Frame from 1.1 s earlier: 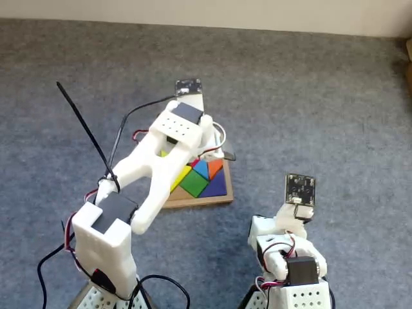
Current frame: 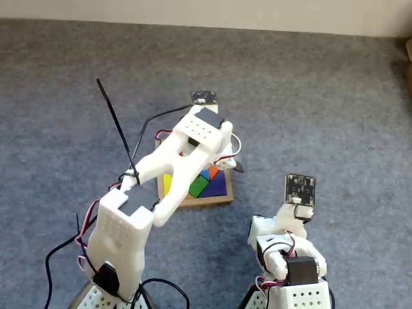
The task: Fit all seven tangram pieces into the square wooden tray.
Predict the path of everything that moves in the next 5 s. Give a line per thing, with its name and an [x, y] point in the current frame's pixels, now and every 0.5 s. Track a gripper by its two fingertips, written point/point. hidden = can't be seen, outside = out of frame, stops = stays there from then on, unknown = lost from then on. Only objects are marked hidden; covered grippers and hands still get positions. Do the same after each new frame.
left gripper: [207, 165]/[243, 171] [202, 167]/[239, 172] [196, 169]/[235, 173] [189, 172]/[215, 174] [182, 175]/[191, 176] [172, 166]/[179, 166] [143, 155]/[150, 153] [109, 172]/[115, 171] [101, 207]/[107, 206] [97, 227]/[103, 226] [97, 227]/[103, 226]

